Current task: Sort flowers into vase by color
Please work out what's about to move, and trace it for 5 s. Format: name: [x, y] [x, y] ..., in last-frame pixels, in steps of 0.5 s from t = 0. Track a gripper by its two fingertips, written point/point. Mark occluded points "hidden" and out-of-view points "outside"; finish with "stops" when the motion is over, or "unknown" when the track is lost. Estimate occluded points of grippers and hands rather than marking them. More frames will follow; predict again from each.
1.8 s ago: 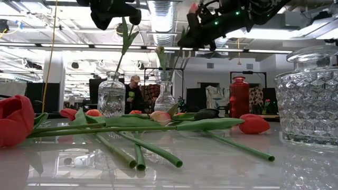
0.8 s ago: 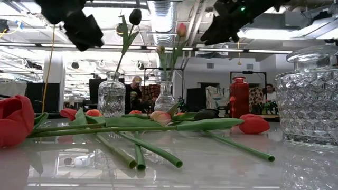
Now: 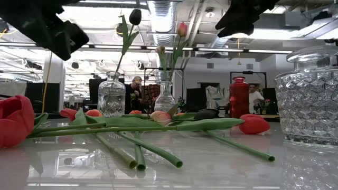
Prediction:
red tulip: [21, 121] [18, 121] [16, 120] [42, 96] [76, 65] [109, 35] [136, 28] [136, 31] [136, 31] [140, 31] [173, 27]
robot's left gripper: [66, 58]/[49, 48] [48, 109]/[22, 108] [40, 139]/[10, 144] [32, 127]/[26, 128] [44, 101]/[43, 101] [130, 17]/[130, 17] outside outside outside outside [157, 7]/outside
robot's right gripper: [216, 28]/[219, 36] [219, 20]/[220, 30] [220, 19]/[220, 29] [220, 19]/[220, 29] [220, 19]/[220, 29] [219, 15]/[219, 26] outside/[190, 7] outside outside outside outside

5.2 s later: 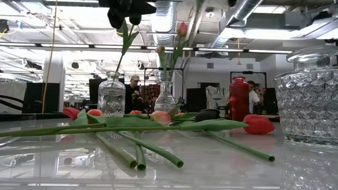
red tulip: [194, 24] [225, 27] [236, 26] [243, 25] [247, 26] [247, 29] [243, 33] [243, 35] [247, 40] [250, 44] [250, 44]
robot's left gripper: [156, 9]/[157, 0] [156, 10]/[157, 0] [156, 10]/[157, 0] [156, 10]/[157, 0] [156, 10]/[157, 0] [156, 10]/[157, 0] [156, 10]/[157, 0] [156, 10]/[157, 0] [154, 12]/[154, 1] [148, 23]/[148, 13] [130, 40]/[129, 30]
robot's right gripper: outside outside outside outside outside [246, 2]/[247, 3] [238, 9]/[239, 10] [239, 10]/[239, 12] [243, 16]/[244, 23] [251, 27]/[253, 34] [261, 36]/[261, 42]

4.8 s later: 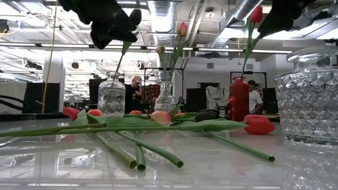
pink tulip: [114, 124] [114, 124] [114, 124] [114, 124] [114, 124] [116, 124] [118, 123] [121, 120] [125, 117] [126, 91] [128, 60]
robot's left gripper: [136, 40]/[135, 30] [131, 57]/[131, 47] [154, 84]/[157, 81] [150, 112]/[154, 112] [146, 116]/[149, 116] [149, 117]/[154, 117] [151, 123]/[156, 123] [151, 124]/[153, 124] [159, 119]/[159, 119] [191, 82]/[191, 82] [210, 35]/[210, 35]
robot's right gripper: [258, 33]/[258, 39] [262, 37]/[262, 42] [262, 36]/[263, 43] [259, 43]/[260, 49] [257, 48]/[258, 53] [257, 48]/[258, 53] [259, 47]/[260, 52] [262, 44]/[261, 50] [263, 40]/[261, 47] [266, 36]/[263, 43] [267, 34]/[263, 42]

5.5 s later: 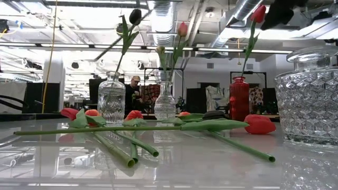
pink tulip: [129, 30] [143, 22] [158, 24] [168, 29] [173, 30] [173, 31] [173, 33] [174, 37] [175, 41] [173, 42] [169, 46]
robot's left gripper: outside outside outside outside [178, 6]/[178, 6] [179, 11]/[179, 11] [177, 7]/[177, 7] [180, 17]/[180, 17] [181, 22]/[181, 22] [178, 22]/[178, 22] [173, 30]/[173, 30]

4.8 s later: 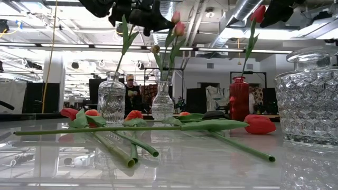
pink tulip: [170, 43] [168, 49] [164, 50] [158, 54] [156, 58] stops
robot's left gripper: [174, 26]/[174, 26] [171, 33]/[172, 33] [164, 33]/[166, 31] [154, 34]/[155, 31] [153, 28]/[155, 26] [132, 6]/[134, 3] [108, 8]/outside [114, 8]/outside [66, 23]/[55, 5] [1, 54]/outside outside

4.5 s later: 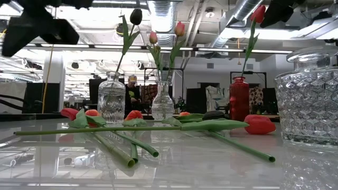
black tulip: hidden hidden hidden hidden hidden [22, 115] [79, 67] [110, 29] [119, 32] stops
robot's left gripper: [1, 54]/outside outside outside outside outside outside [87, 66]/[87, 66] outside outside outside outside

